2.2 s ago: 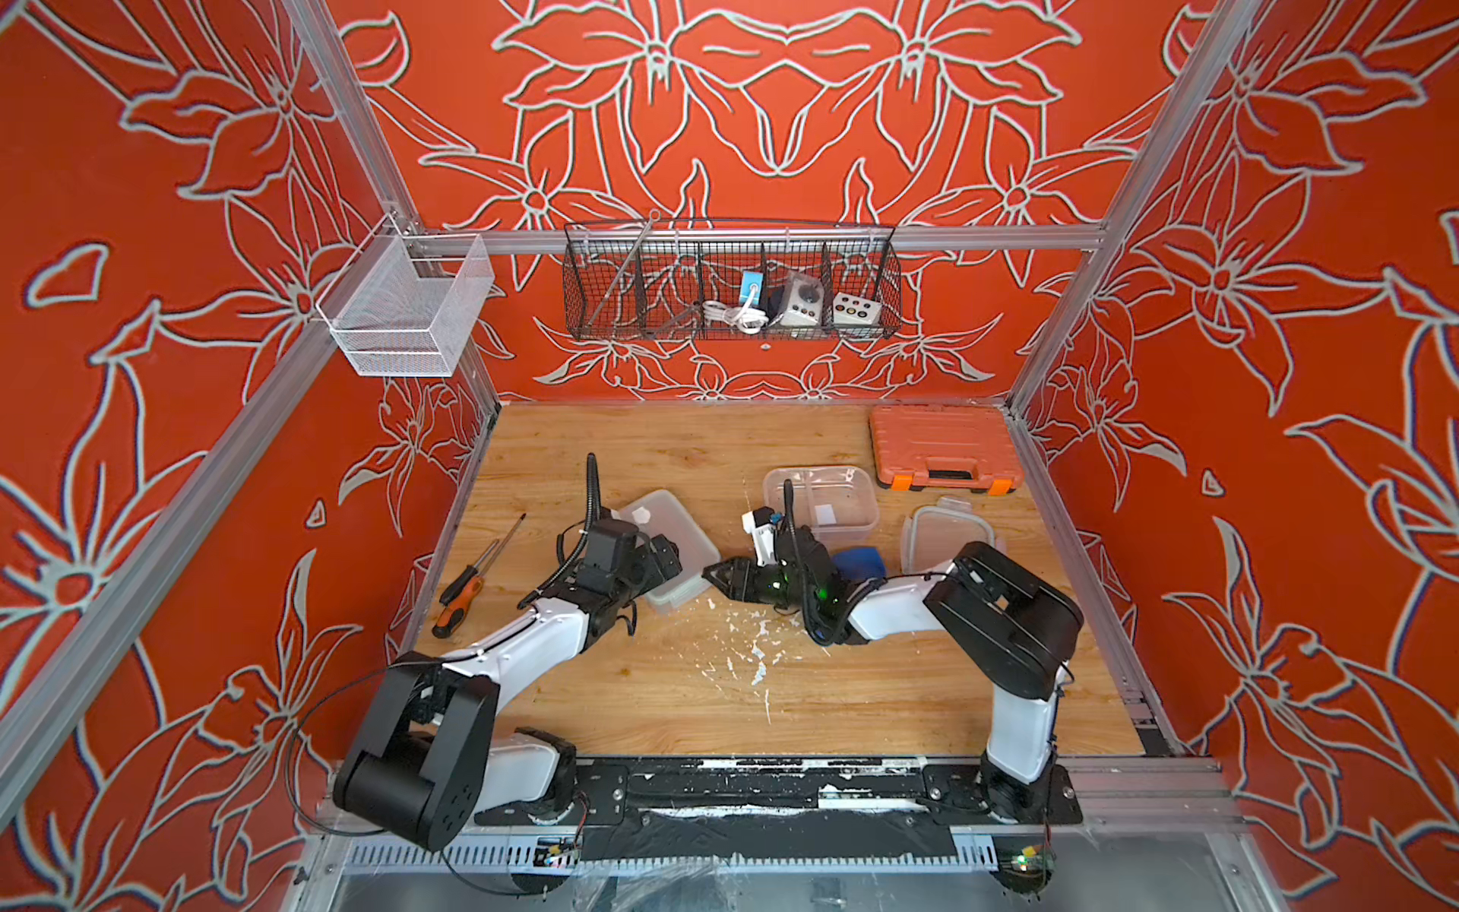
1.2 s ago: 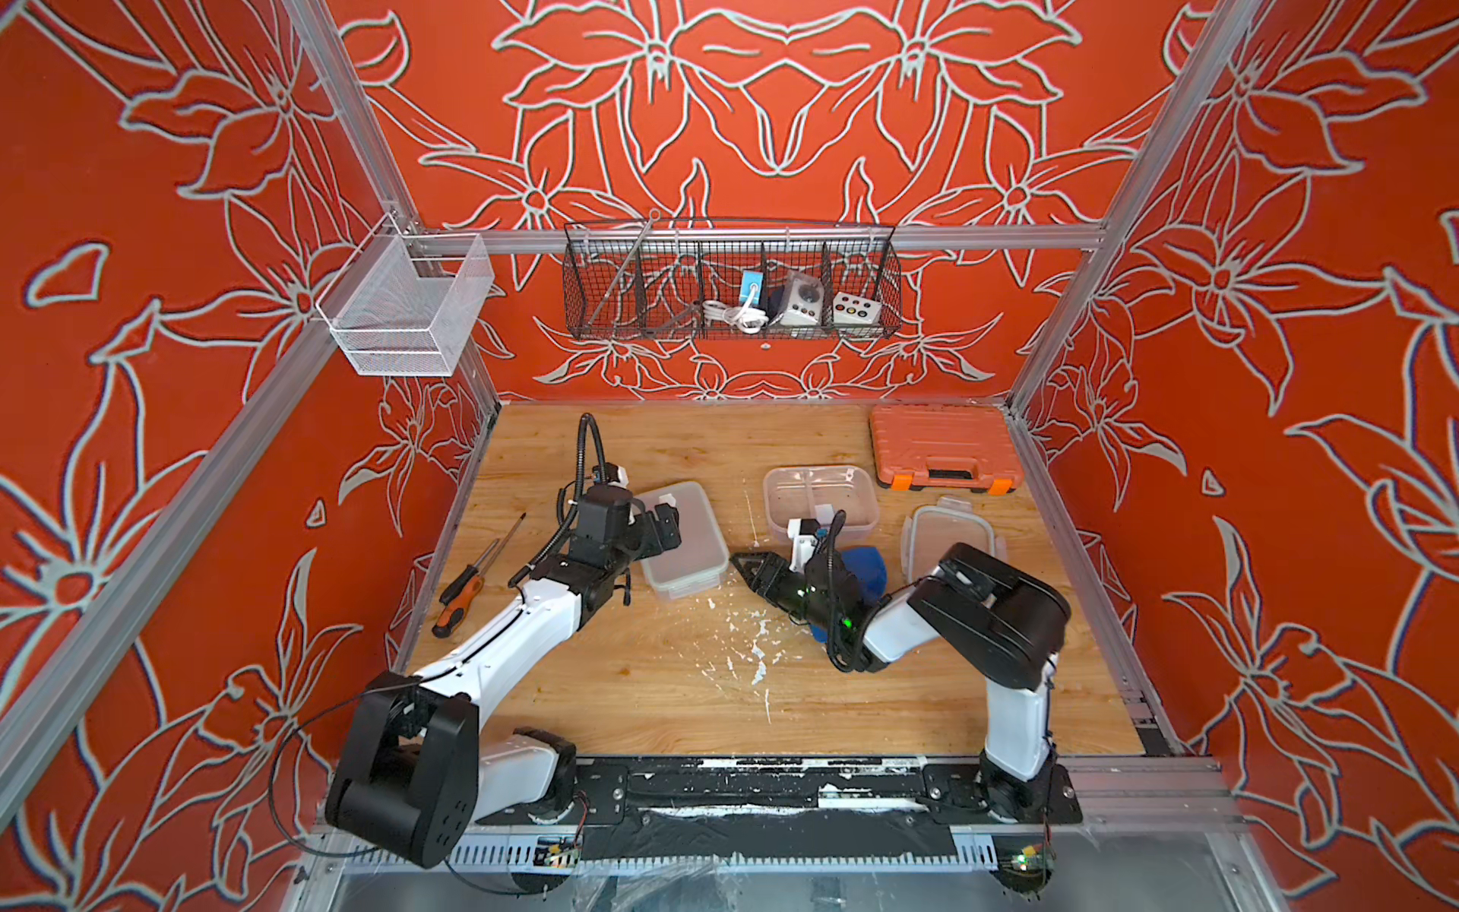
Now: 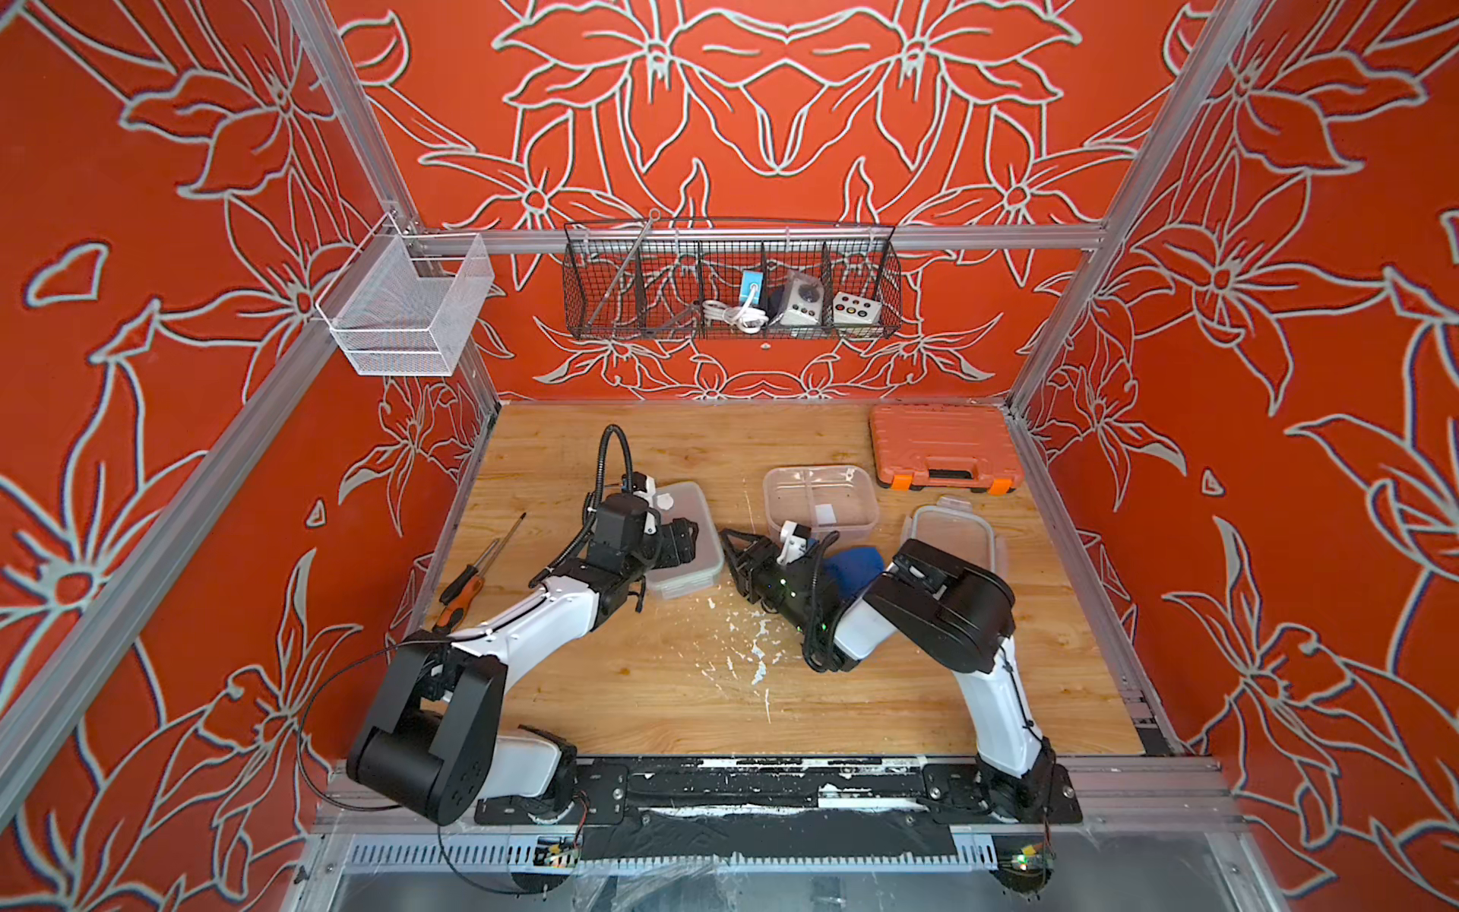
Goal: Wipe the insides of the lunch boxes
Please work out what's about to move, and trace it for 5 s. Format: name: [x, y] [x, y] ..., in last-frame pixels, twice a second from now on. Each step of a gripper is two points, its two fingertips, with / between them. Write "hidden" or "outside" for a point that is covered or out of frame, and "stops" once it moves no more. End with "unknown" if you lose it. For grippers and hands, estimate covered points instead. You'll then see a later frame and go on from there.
clear plastic lunch box: [677, 540] [677, 540] [677, 540] [677, 540] [677, 539] [684, 540] [708, 535] [731, 525] stops
clear lunch box lid: [675, 536] [675, 536] [675, 536] [672, 536] [669, 533] [671, 534] [657, 550] [641, 582] [651, 596] [661, 610] [662, 615]
robot's left gripper: [659, 531]/[697, 528] [661, 531]/[698, 527] [664, 531]/[699, 527] [667, 527]/[701, 525] [670, 531]/[705, 527] [602, 520]/[641, 504] [576, 531]/[611, 507] [510, 542]/[539, 505] [511, 541]/[540, 505] [620, 544]/[657, 525] [662, 559]/[699, 545]
robot's right gripper: [721, 533]/[723, 551] [724, 541]/[724, 561] [720, 539]/[719, 555] [720, 541]/[720, 545] [719, 538]/[719, 539] [709, 525]/[709, 526] [689, 514]/[690, 514] [641, 615]/[643, 615] [618, 649]/[647, 628] [828, 532]/[871, 529] [833, 595]/[873, 591]

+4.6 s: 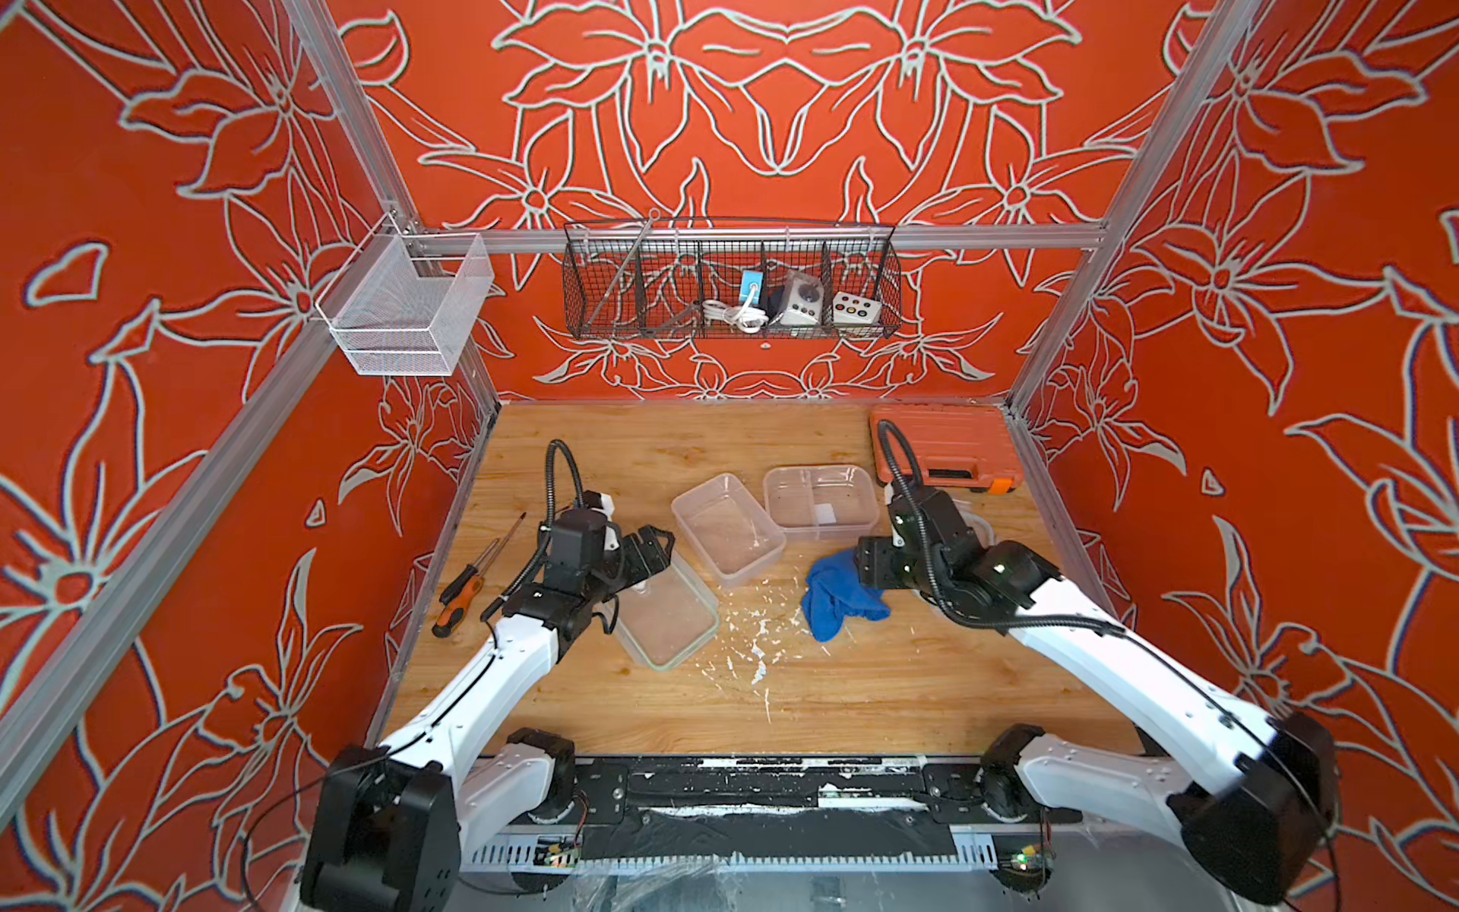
clear plastic lunch box: [727, 527] [727, 527] [732, 528] [737, 531] [743, 543] [748, 554] [751, 558] [751, 556] [752, 554] [752, 548] [748, 542]
blue cloth: [843, 593] [841, 595] [845, 557] [839, 529] [793, 538] [748, 548] [733, 548] [739, 543] [744, 537] [737, 541] [759, 516]
robot's left gripper: [635, 554]/[672, 537] [665, 562]/[700, 549] [683, 552]/[711, 545] [705, 540]/[715, 538] [711, 550]/[721, 549] [714, 551]/[717, 551] [713, 551]/[715, 551] [715, 548]/[717, 548] [719, 546]/[721, 546] [717, 544]/[719, 544] [711, 536]/[714, 536]
robot's right gripper: [852, 555]/[896, 554] [829, 602]/[868, 597] [846, 598]/[847, 598] [838, 527]/[841, 526] [757, 538]/[759, 537] [721, 548]/[724, 548] [729, 601]/[731, 600] [779, 579]/[782, 578] [767, 537]/[769, 536] [724, 534]/[726, 533] [751, 529]/[753, 529]

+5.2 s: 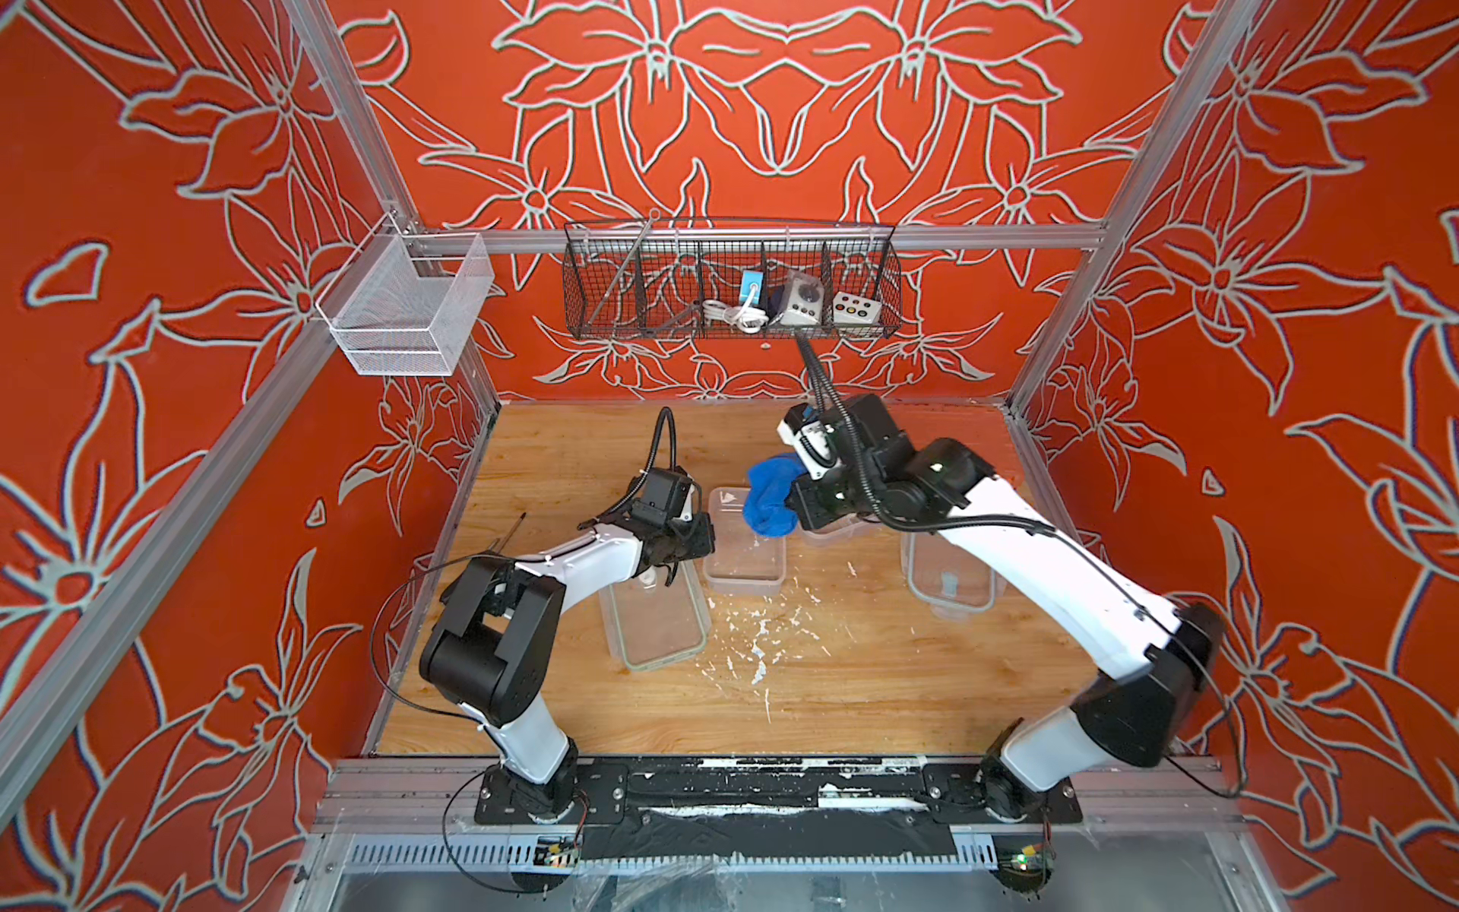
blue cloth: [775, 495] [804, 564] [834, 620] [865, 617] [879, 611] [846, 602] [853, 622] stops
robot's left gripper: [709, 537]/[713, 536] [689, 523]/[718, 518] [674, 514]/[709, 507] [658, 518]/[700, 510] [658, 516]/[698, 511] [773, 579]/[804, 598] [841, 580]/[866, 605] [770, 526]/[821, 551] [591, 515]/[650, 510] [568, 519]/[621, 520] [569, 549]/[622, 548]
robot's right gripper: [787, 501]/[789, 500] [839, 610]/[841, 609] [817, 631]/[862, 611] [858, 582]/[911, 553] [850, 570]/[900, 542] [837, 556]/[884, 536] [841, 546]/[884, 532] [882, 544]/[940, 526] [937, 536]/[996, 534] [946, 541]/[1003, 546] [940, 531]/[998, 534]

